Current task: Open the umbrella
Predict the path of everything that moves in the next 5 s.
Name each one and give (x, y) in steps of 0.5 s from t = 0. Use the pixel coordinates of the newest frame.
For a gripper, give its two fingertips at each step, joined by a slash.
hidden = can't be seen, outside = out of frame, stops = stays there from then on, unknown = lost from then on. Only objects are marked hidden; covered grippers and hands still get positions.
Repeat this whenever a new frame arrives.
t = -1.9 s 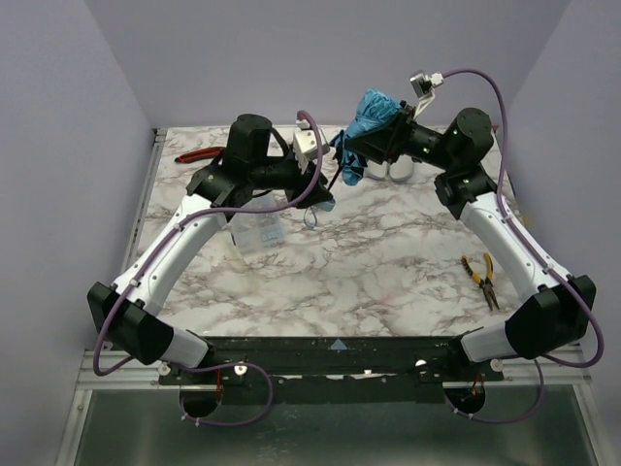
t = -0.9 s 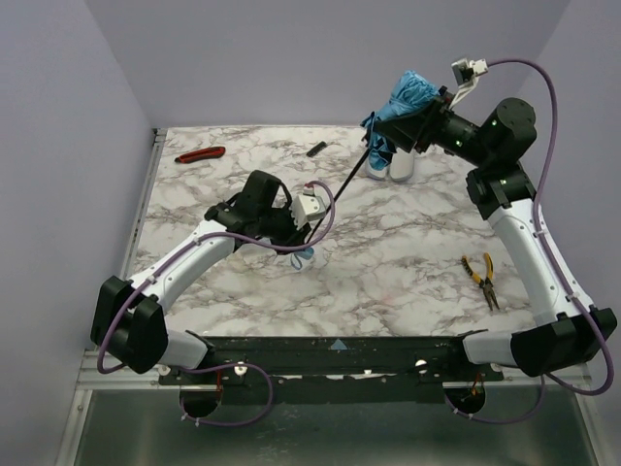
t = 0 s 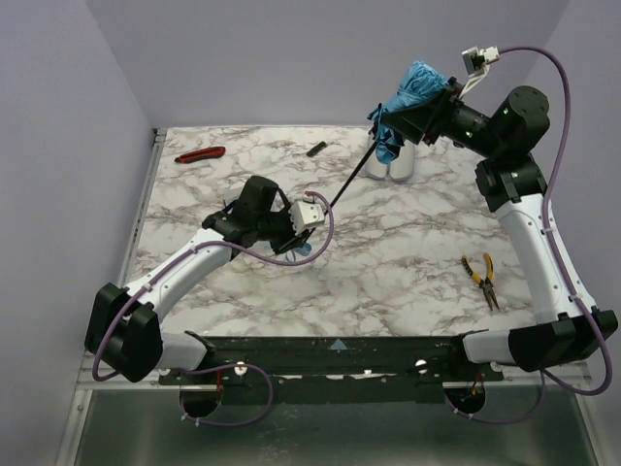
blue and black folding umbrella: (400, 118) (400, 130) (409, 118) (410, 120) (396, 148) (390, 148) (371, 137) (340, 135) (338, 183) (343, 192) (346, 194)
robot's left gripper: (301, 235)/(303, 243) (323, 209)/(331, 232) (310, 244)/(313, 251) (301, 226)/(310, 245) (330, 164)/(342, 194) (366, 170)/(376, 192) (359, 170)/(360, 172) (309, 138)/(310, 141) (310, 160)/(310, 162) (320, 168)/(320, 169) (323, 170)/(322, 171)
robot's right gripper: (384, 113)/(389, 109) (387, 125)/(391, 121) (395, 114)/(399, 110) (399, 115)/(402, 113) (384, 146)/(385, 142) (378, 148)/(379, 141) (380, 151)/(385, 131) (400, 134)/(410, 104) (383, 163)/(389, 149) (364, 188)/(367, 178) (356, 199)/(358, 192)

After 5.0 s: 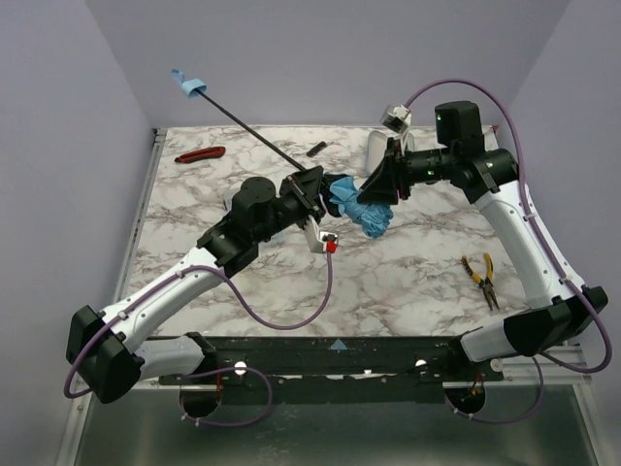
blue and black folding umbrella: (345, 194) (347, 197) (349, 198) (351, 199) (351, 195) (346, 180) (347, 187) (344, 203) (343, 214) (343, 220) (336, 182)
robot's left gripper: (323, 169)/(322, 171) (323, 173)/(323, 175) (324, 174)/(323, 176) (324, 176)/(323, 178) (325, 168)/(324, 171) (317, 163)/(317, 165) (313, 165)/(312, 167) (316, 175)/(315, 177) (318, 188)/(317, 190) (316, 163)/(312, 192) (264, 133)/(296, 166)
robot's right gripper: (356, 199)/(358, 192) (356, 201)/(357, 198) (358, 204)/(358, 200) (359, 202)/(359, 201) (352, 213)/(352, 213) (357, 229)/(358, 214) (348, 209)/(360, 177) (345, 225)/(356, 191) (352, 222)/(356, 207) (355, 220)/(358, 214) (355, 188)/(359, 183)

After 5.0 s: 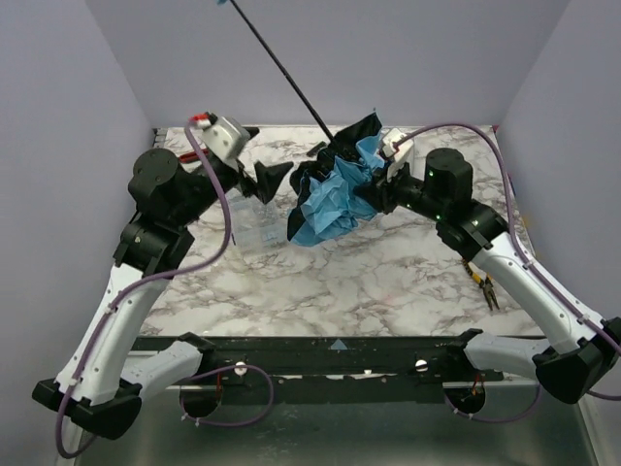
blue and black folding umbrella: (336, 179) (317, 179) (311, 181) (304, 177) (281, 165) (306, 184) (310, 210) (315, 220) (324, 227) (310, 196) (314, 198)
robot's left gripper: (261, 130)/(294, 161) (285, 109)/(305, 125) (300, 97)/(312, 107) (316, 104)/(317, 105) (320, 132)/(321, 134) (344, 159)/(344, 161) (339, 146)/(341, 148) (339, 161)/(341, 163) (358, 177)/(360, 179) (349, 163)/(350, 166) (345, 159)/(346, 161)
robot's right gripper: (355, 188)/(359, 183) (344, 189)/(347, 183) (339, 189)/(342, 183) (340, 212)/(357, 180) (357, 217)/(380, 187) (363, 210)/(385, 186) (366, 208)/(388, 184) (368, 205)/(390, 183) (369, 203)/(391, 182) (370, 203)/(391, 182) (358, 210)/(370, 192)

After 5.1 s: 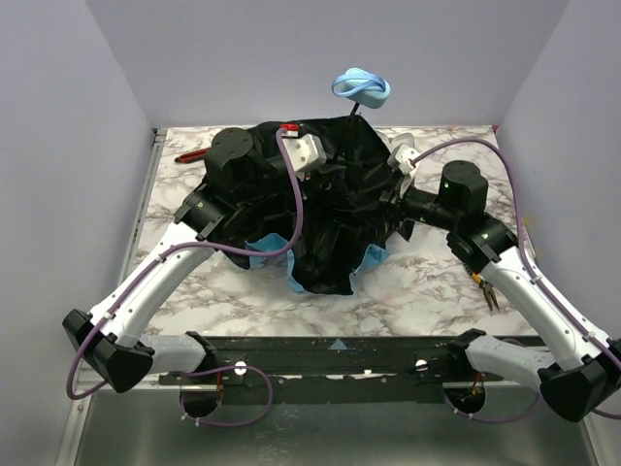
blue and black folding umbrella: (315, 199) (326, 208) (335, 247) (338, 238) (341, 243) (341, 244) (338, 243) (335, 243) (330, 231) (325, 224) (321, 233)
robot's left gripper: (346, 162)/(347, 165) (350, 165)/(351, 168) (353, 182)/(354, 184) (354, 179)/(354, 182) (359, 179)/(359, 181) (342, 161)/(351, 183) (314, 161)/(328, 187) (288, 186)/(299, 208) (268, 194)/(280, 215) (296, 155)/(310, 178) (340, 120)/(354, 145)
robot's right gripper: (353, 211)/(362, 194) (341, 225)/(345, 214) (353, 268)/(355, 255) (355, 224)/(366, 201) (336, 205)/(344, 187) (334, 196)/(334, 195) (337, 192)/(337, 190) (341, 185)/(342, 184) (346, 180)/(347, 179) (344, 169)/(345, 167) (335, 181)/(335, 180)

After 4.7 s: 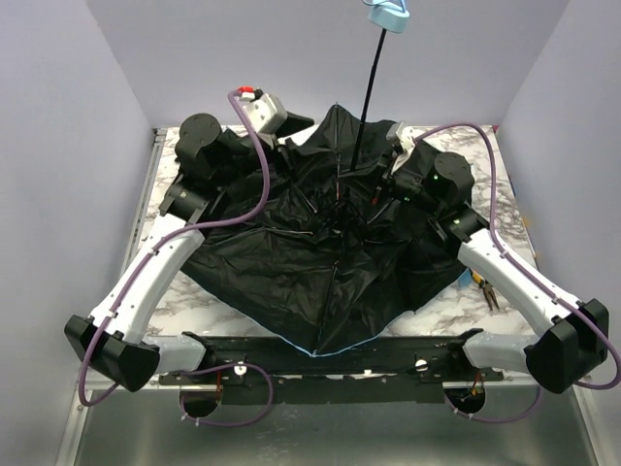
blue and black folding umbrella: (325, 228) (318, 238) (318, 238) (315, 238) (315, 232) (318, 229) (325, 233) (348, 236) (367, 235) (379, 224) (406, 174)
robot's left gripper: (315, 123)/(331, 149) (355, 127)/(362, 139) (359, 132)/(360, 134) (352, 120)/(353, 122) (347, 120)/(348, 121) (344, 129)/(345, 131) (322, 126)/(334, 144) (283, 125)/(301, 170) (305, 140)/(296, 171) (280, 128)/(269, 149) (280, 100)/(289, 145)
robot's right gripper: (339, 175)/(340, 174) (331, 185)/(332, 184) (328, 190)/(330, 186) (324, 194)/(326, 190) (317, 196)/(319, 190) (316, 201)/(318, 195) (325, 208)/(326, 206) (338, 205)/(338, 203) (345, 212)/(345, 210) (358, 207)/(358, 205) (376, 160)/(376, 158)

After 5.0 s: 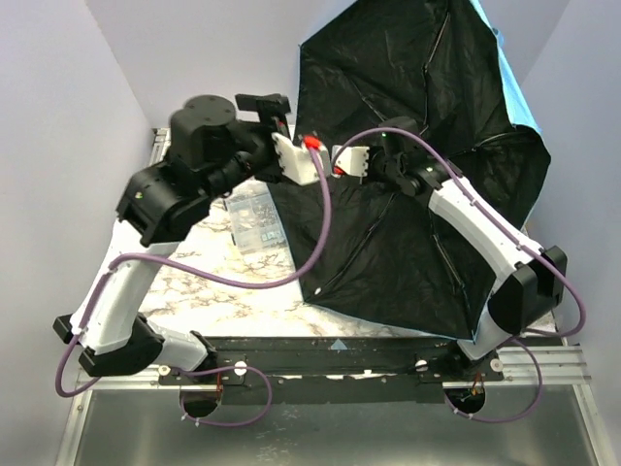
blue and black folding umbrella: (408, 170) (416, 118) (409, 86) (401, 85) (402, 86) (398, 87) (402, 86) (409, 83) (416, 83) (412, 83) (398, 83)
robot's left gripper: (280, 98)/(291, 144) (280, 121)/(307, 151) (270, 142)/(298, 168) (286, 211)/(305, 227) (288, 258)/(292, 262) (288, 255)/(290, 257) (297, 252)/(306, 261) (303, 252)/(313, 261) (308, 250)/(319, 260) (311, 261)/(312, 262) (308, 259)/(309, 260)
robot's right gripper: (377, 159)/(377, 157) (386, 116)/(386, 114) (371, 95)/(371, 93) (366, 101)/(366, 100) (376, 99)/(376, 97) (375, 104)/(375, 102) (385, 99)/(385, 98) (391, 96)/(391, 95) (391, 99)/(391, 97) (392, 98)/(392, 97) (376, 92)/(376, 90)

